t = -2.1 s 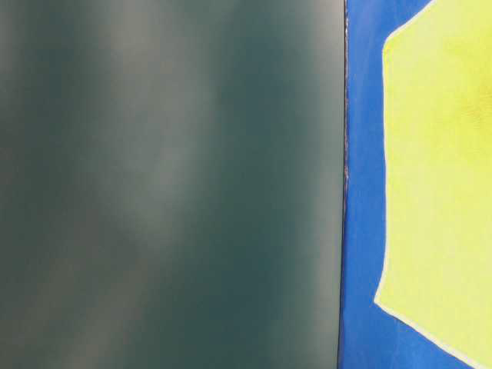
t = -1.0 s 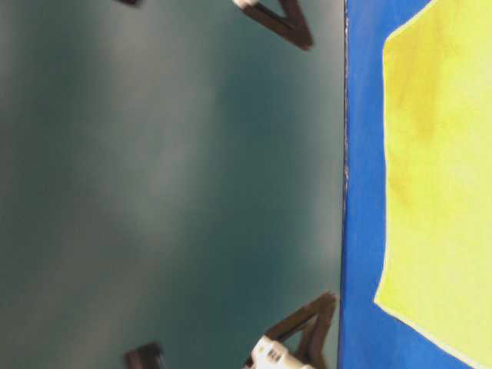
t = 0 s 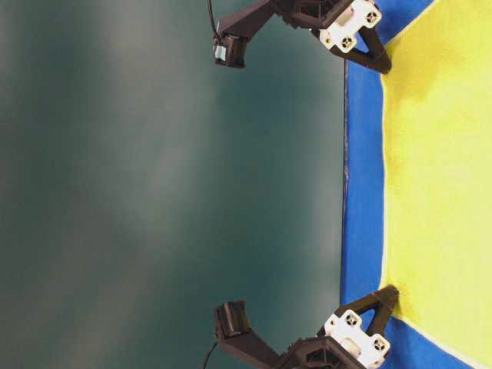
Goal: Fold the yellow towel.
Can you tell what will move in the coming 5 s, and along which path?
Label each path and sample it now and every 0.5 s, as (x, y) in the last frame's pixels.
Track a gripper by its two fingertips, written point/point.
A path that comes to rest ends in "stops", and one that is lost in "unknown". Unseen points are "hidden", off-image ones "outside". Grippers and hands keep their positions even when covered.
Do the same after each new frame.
yellow towel: (440, 177) (430, 175) (443, 175) (456, 176) (467, 184) stops
left gripper: (393, 288)/(397, 291) (371, 284)/(375, 288) (415, 306)/(421, 312) (459, 328)/(467, 335) outside (490, 361)/(490, 367) (449, 348)/(453, 357) (425, 332)/(432, 343) (448, 321)/(456, 331) (468, 312)/(475, 321) (465, 316)/(472, 324)
right gripper: (386, 72)/(390, 68) (356, 58)/(361, 54) (387, 39)/(392, 34) (418, 20)/(424, 14) outside outside outside outside outside (455, 14)/(461, 6) (451, 9)/(457, 2)

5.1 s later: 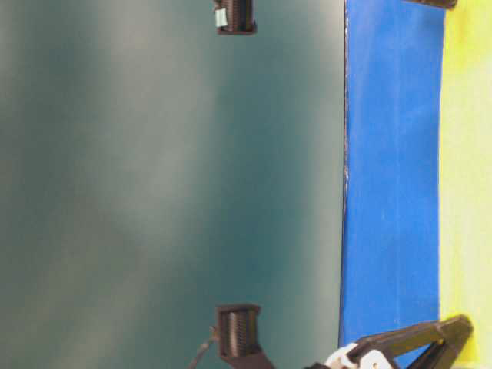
yellow towel: (467, 183) (407, 186) (388, 182) (366, 136) (370, 92) (359, 44) (386, 51) (429, 108) (432, 124) (434, 133) (439, 147)
left gripper: (464, 317)/(471, 325) (334, 305)/(340, 314) (311, 284)/(319, 293) (311, 157)/(322, 166) (324, 51)/(336, 60) outside outside (490, 110)/(490, 119) (490, 150)/(490, 161) outside outside
right gripper: (450, 8)/(456, 2) (330, 3)/(335, 0) (295, 17)/(300, 13) (251, 87)/(256, 82) (246, 131)/(251, 125) outside outside (316, 162)/(321, 155) (324, 177)/(329, 171) (297, 151)/(302, 145) (254, 110)/(260, 105)

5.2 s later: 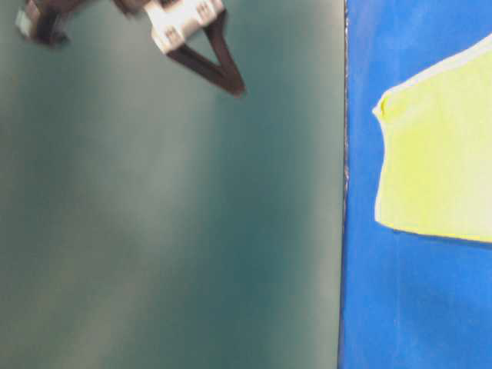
yellow towel: (440, 152) (440, 152) (440, 152) (440, 152) (441, 152) (438, 149) (431, 145) (423, 141) (415, 138) (427, 132) (450, 126)
left gripper: outside outside (199, 356)/(206, 361) (261, 284)/(269, 288) (360, 220)/(366, 225) (388, 206)/(393, 212) (372, 203)/(377, 209) (355, 201)/(360, 206) (345, 202)/(350, 207) (390, 207)/(397, 213) (469, 210)/(476, 218)
right gripper: (238, 95)/(244, 91) (227, 65)/(232, 60) (215, 35)/(221, 29) (279, 61)/(284, 56) (365, 100)/(370, 94) (384, 108)/(388, 101) (367, 105)/(372, 99) (350, 103)/(355, 98) (330, 94)/(335, 88) (360, 73)/(366, 66) (432, 54)/(438, 46)

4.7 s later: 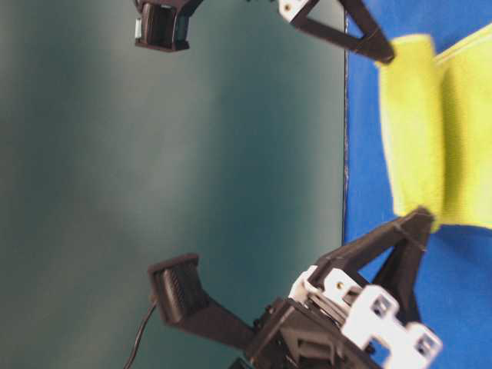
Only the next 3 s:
yellow towel: (438, 128) (454, 126) stops
left gripper: (423, 209)/(431, 217) (487, 216)/(490, 226) (483, 244)/(490, 259) (447, 263)/(480, 277) outside outside outside
right gripper: (387, 62)/(394, 55) (452, 49)/(459, 41) (462, 36)/(471, 27) (421, 24)/(441, 11) outside outside outside

